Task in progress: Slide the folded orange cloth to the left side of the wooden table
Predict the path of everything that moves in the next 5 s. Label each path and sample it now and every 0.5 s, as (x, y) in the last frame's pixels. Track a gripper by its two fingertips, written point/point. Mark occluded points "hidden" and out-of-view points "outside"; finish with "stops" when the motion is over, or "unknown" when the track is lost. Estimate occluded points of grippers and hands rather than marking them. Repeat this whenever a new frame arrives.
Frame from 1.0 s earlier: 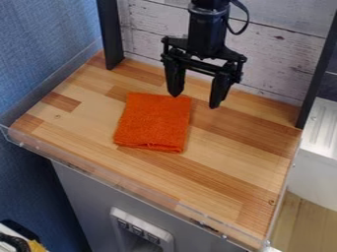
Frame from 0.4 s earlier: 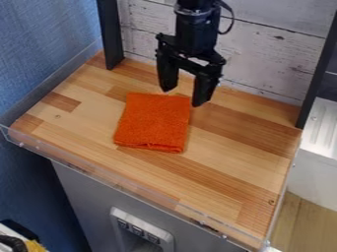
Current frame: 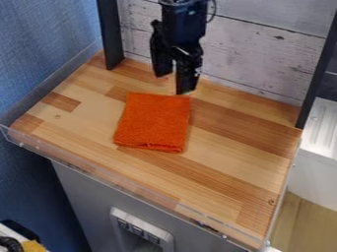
folded orange cloth: (154, 122) (154, 122) (154, 122) (152, 122) (143, 119) (128, 114) (114, 110) (102, 107) (100, 107) (99, 106) (97, 106)
black robot gripper: (163, 76)/(184, 94) (159, 78)/(169, 91) (156, 95)/(157, 102) (149, 111)/(150, 115) (137, 114)/(139, 117) (119, 110)/(122, 113) (103, 106)/(105, 107) (89, 100)/(95, 101) (92, 89)/(106, 93) (94, 79)/(116, 85) (96, 68)/(127, 76)

